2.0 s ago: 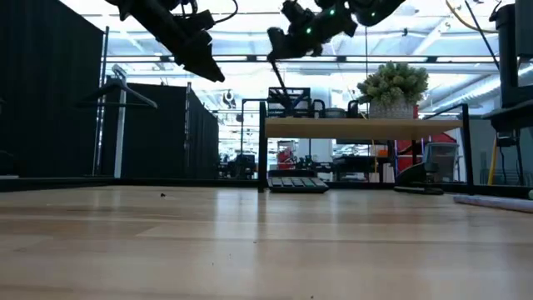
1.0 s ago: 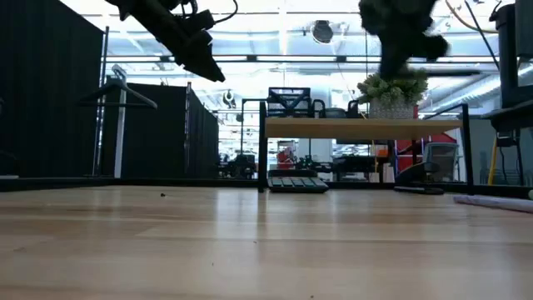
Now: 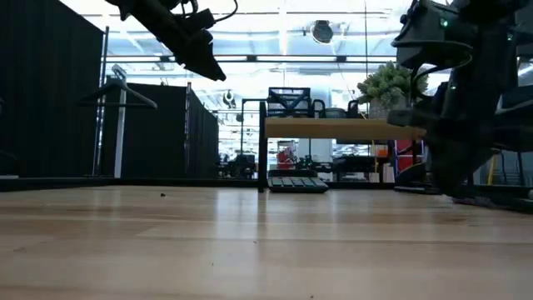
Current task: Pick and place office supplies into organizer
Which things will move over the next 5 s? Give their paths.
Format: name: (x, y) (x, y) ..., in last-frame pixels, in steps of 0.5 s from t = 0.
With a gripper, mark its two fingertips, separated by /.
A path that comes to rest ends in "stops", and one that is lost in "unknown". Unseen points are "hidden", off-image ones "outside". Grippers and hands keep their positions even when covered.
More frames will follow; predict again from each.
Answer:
right gripper: (439, 191)/(449, 194) (414, 158)/(436, 168) (346, 83)/(361, 91) (303, 57)/(313, 63) (300, 88)/(309, 93) (302, 86)/(312, 91) (306, 76)/(316, 81) (302, 85)/(312, 88) (302, 86)/(309, 89) (301, 88)/(306, 90) (299, 88)/(303, 90)

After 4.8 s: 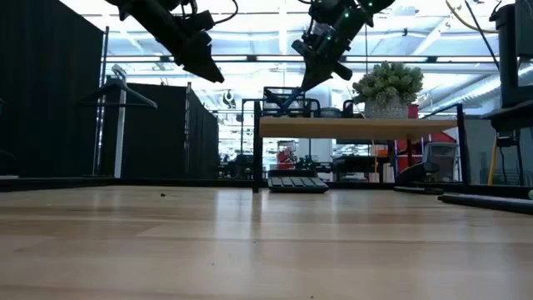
right gripper: (301, 89)/(304, 91) (296, 87)/(301, 89) (296, 85)/(301, 86) (297, 82)/(301, 83) (298, 79)/(301, 81) (284, 62)/(287, 65) (293, 74)/(298, 76) (298, 82)/(304, 84) (299, 85)/(304, 86) stops

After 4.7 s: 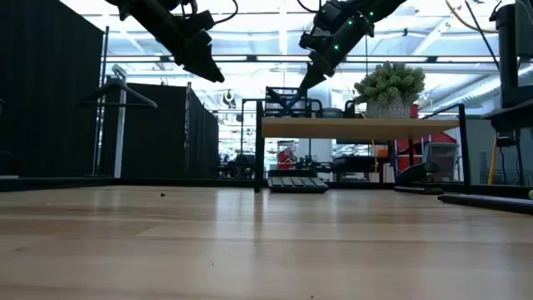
blue pen: (291, 103) (291, 103) (292, 98) (303, 74) (321, 44) (328, 33) (306, 58) (301, 58) (304, 56) (361, 67) (431, 90)
left gripper: (215, 82)/(223, 82) (215, 82)/(223, 82) (215, 82)/(223, 82) (215, 82)/(223, 81) (222, 78)/(229, 74) (256, 59)/(254, 43) (299, 63)/(298, 44) (307, 75)/(309, 61) (308, 73)/(311, 67) (371, 80)/(373, 69) (450, 98)/(455, 89)
right gripper: (299, 88)/(303, 90) (300, 86)/(304, 89) (303, 81)/(307, 83) (315, 56)/(320, 59) (337, 23)/(342, 26) (347, 2)/(354, 6) (321, 22)/(329, 25) (316, 23)/(324, 26) outside outside outside

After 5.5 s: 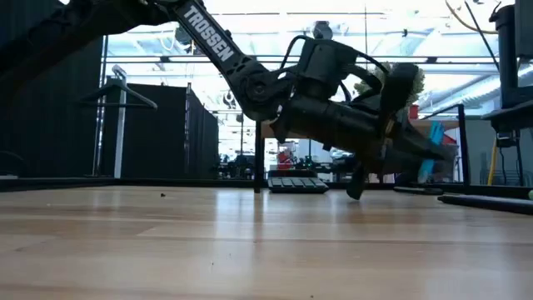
blue pen: (431, 152) (460, 133) (473, 115) (483, 127) (491, 151) (491, 203) stops
left gripper: (451, 157)/(454, 152) (475, 154)/(483, 146) (480, 148)/(484, 142) (473, 161)/(478, 152) (468, 174)/(475, 158) (468, 184)/(476, 153) (448, 207)/(447, 192) (460, 208)/(463, 202) (410, 169)/(413, 165) (360, 131)/(364, 129) (315, 102)/(319, 100)

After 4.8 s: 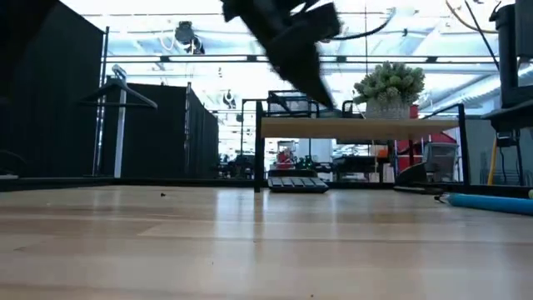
left gripper: (331, 108)/(334, 107) (292, 93)/(297, 91) (254, 77)/(260, 75) (239, 81)/(245, 79) (238, 98)/(244, 96) stops
right gripper: outside outside (286, 55)/(297, 58) (279, 66)/(289, 69) (269, 85)/(277, 86) (270, 94)/(275, 95) (268, 97)/(272, 99) (270, 91)/(275, 92) (295, 78)/(303, 79) (313, 81)/(324, 83) (318, 98)/(331, 97)

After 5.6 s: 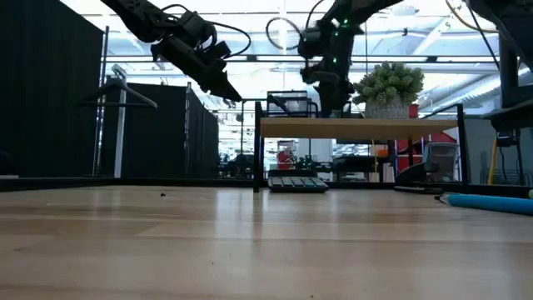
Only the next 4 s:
small speckled ceramic bowl: (330, 115) (331, 115) (333, 108) (340, 73) (345, 80) (360, 147) (379, 186) stops
right gripper: (324, 118)/(338, 114) (325, 118)/(336, 115) (328, 111)/(336, 108) (336, 75)/(344, 70) (342, 84)/(351, 77) (357, 159)/(366, 151) (376, 191)/(385, 183) (361, 157)/(375, 152) (306, 97)/(321, 94)

